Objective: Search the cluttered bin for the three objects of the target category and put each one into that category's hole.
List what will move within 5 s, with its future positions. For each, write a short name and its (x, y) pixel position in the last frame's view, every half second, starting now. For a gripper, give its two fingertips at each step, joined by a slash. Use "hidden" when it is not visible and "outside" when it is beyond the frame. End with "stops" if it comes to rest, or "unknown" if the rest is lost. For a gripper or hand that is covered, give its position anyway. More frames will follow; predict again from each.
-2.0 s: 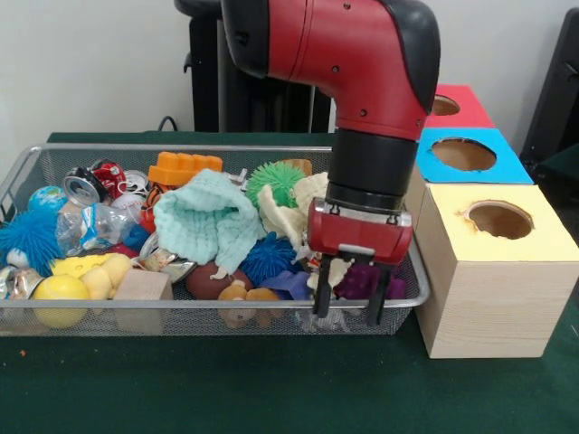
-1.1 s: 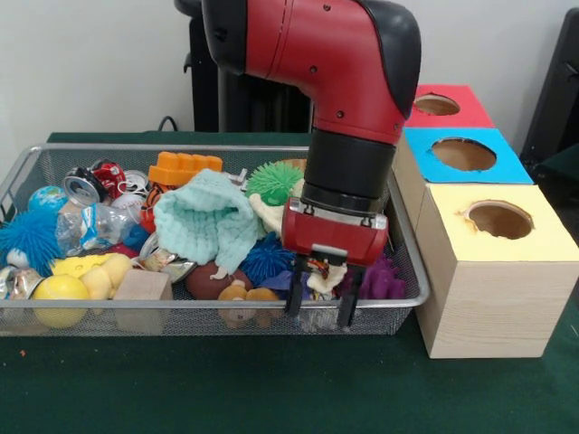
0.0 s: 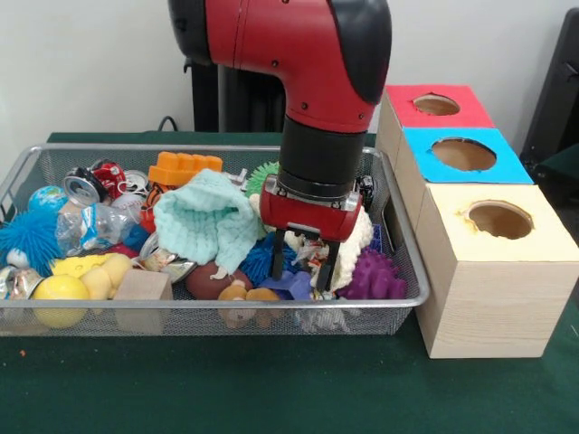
crumpled colorful paper: (314, 253) (327, 251) (327, 250) (323, 251) (317, 257) (312, 264) (305, 268) (299, 268) (301, 269) (303, 271) (309, 273)
cream cloth: (317, 231) (319, 230) (328, 230) (326, 231) (323, 236) (318, 239) (318, 237) (323, 235) (325, 231) (323, 233) (320, 235)
violet toy brick: (287, 288) (308, 291) (304, 287) (303, 287) (300, 287) (288, 282) (266, 274) (243, 271) (232, 273) (245, 270) (274, 269)
brown plush monkey: (247, 306) (247, 306) (247, 306) (247, 306) (247, 306) (247, 306) (246, 306) (238, 306) (227, 306) (236, 306) (252, 307)
gripper: (309, 288)/(274, 280) (334, 287)/(300, 280) (375, 283)/(340, 278) (381, 285)/(348, 280) (375, 309)/(341, 304) (361, 320)/(328, 315) (325, 314)/(292, 305) (270, 315)/(236, 303) (237, 323)/(205, 311) (243, 320)/(211, 309) (329, 307)/(296, 298)

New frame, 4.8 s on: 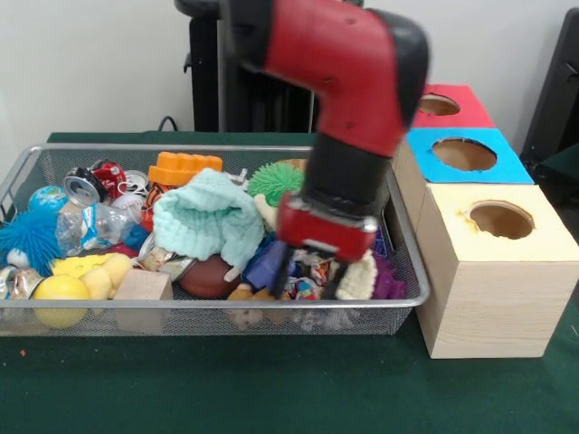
crumpled colorful paper: (307, 274) (312, 271) (308, 280) (299, 289) (294, 303) (286, 300) (277, 251) (226, 179) (186, 77) (166, 60) (130, 155)
cream cloth: (321, 235) (319, 236) (313, 237) (310, 240) (309, 243) (309, 241) (316, 229) (304, 218) (278, 180) (254, 172) (222, 215)
violet toy brick: (267, 266) (284, 274) (283, 278) (274, 282) (268, 283) (265, 274) (270, 282) (271, 293) stops
green spiky ball: (277, 190) (277, 190) (277, 190) (277, 190) (277, 190) (278, 190) (280, 191) (283, 195) hidden (289, 202) (289, 202)
brown plush monkey: (252, 307) (252, 307) (246, 307) (232, 307) (226, 307) (220, 307) stops
gripper: (307, 310)/(273, 300) (363, 311)/(330, 303) (325, 319)/(292, 311) (304, 329)/(274, 320) (278, 324)/(278, 324) (263, 322)/(263, 322) (306, 272)/(306, 272) (248, 195)/(248, 195) (197, 79)/(197, 79) (176, 43)/(176, 43) (114, 153)/(114, 153)

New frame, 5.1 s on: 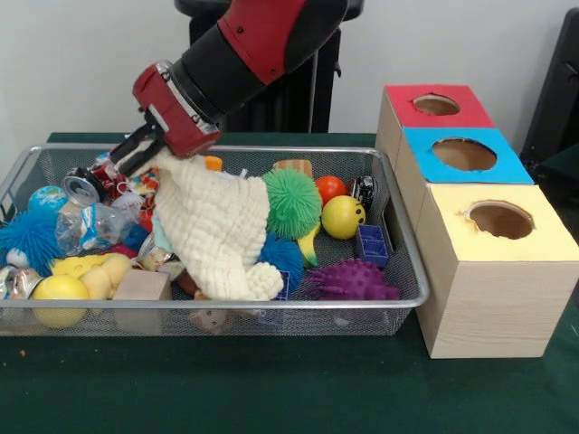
crumpled colorful paper: (122, 178) (185, 181) (235, 189) (200, 204) (181, 219) (196, 228) (217, 225) (263, 199) (296, 187) (323, 190) (306, 193)
cream cloth: (215, 226) (245, 241) (262, 247) (253, 254) (248, 258) (261, 262) (279, 262) (289, 249) (294, 245) (301, 244) (303, 243)
mint green cloth: (203, 221) (208, 222) (210, 222) (204, 224) (195, 229) (208, 230) (215, 232) (212, 226) stops
violet toy brick: (272, 297) (274, 297) (276, 301) (276, 301) (274, 301) hidden hidden (282, 316) stops
green spiky ball: (289, 202) (291, 203) (299, 213) (308, 217) (315, 224) (334, 237) (338, 241) (338, 241) (338, 241) hidden hidden
brown plush monkey: (220, 308) (220, 308) (220, 308) (220, 308) (221, 309) (225, 309) (234, 307) stops
gripper: (117, 167)/(117, 167) (198, 199)/(198, 199) (250, 214)/(250, 214) (195, 244)/(184, 233) (175, 273)/(150, 251) (215, 281)/(189, 261) (247, 278)/(219, 260) (308, 255)/(276, 237) (359, 234)/(325, 216) (336, 232)/(303, 213) (329, 206)/(295, 185)

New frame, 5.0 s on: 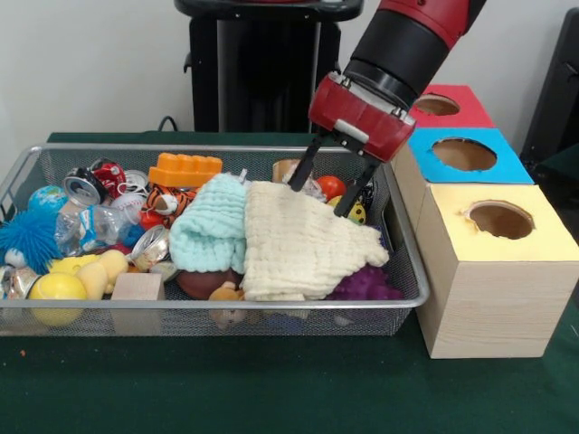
crumpled colorful paper: (306, 193) (310, 193) (310, 194) (311, 194) (312, 194) (312, 198) (306, 205) (295, 201) (297, 177) (317, 147) (309, 137)
gripper: (329, 210)/(296, 190) (315, 179)/(283, 157) (280, 182)/(255, 161) (299, 188)/(275, 169) (329, 183)/(305, 166) (322, 204)/(297, 187) (317, 214)/(297, 200) (288, 203)/(288, 203) (299, 165)/(299, 165) (321, 134)/(321, 134) (306, 128)/(306, 128)

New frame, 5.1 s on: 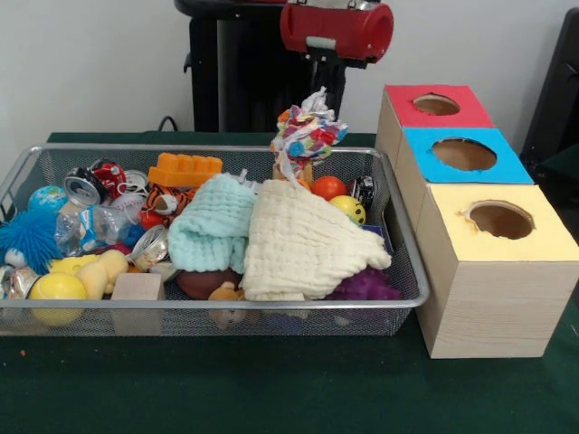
crumpled colorful paper: (308, 135) (407, 128) (494, 129) (538, 170) (527, 203) (502, 211) (499, 214) (496, 241) (494, 258) hidden (493, 252)
gripper: (314, 126)/(314, 126) (413, 121)/(413, 121) (492, 120)/(492, 120) (532, 160)/(532, 160) (520, 195)/(520, 195) (494, 206)/(494, 206) (485, 210)/(485, 210) (468, 254)/(468, 254) (466, 273)/(466, 273) (467, 272)/(467, 272) (468, 260)/(468, 260)

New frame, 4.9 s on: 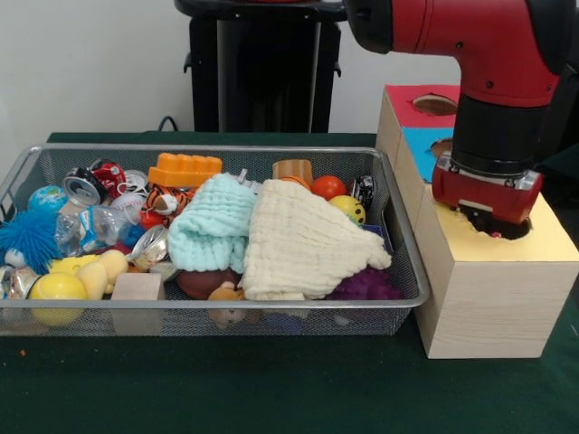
crumpled colorful paper: (493, 255) (495, 242) (494, 241) (495, 231) (487, 202) (464, 220) stops
gripper: (465, 265)/(465, 265) (471, 250)/(471, 250) (468, 250)/(468, 250) (473, 228)/(473, 228) (468, 180)/(468, 180) (475, 158)/(435, 148) (469, 156)/(428, 145) (453, 152)/(413, 140) (423, 145)/(386, 130) (402, 175)/(366, 159) (388, 206)/(352, 188)

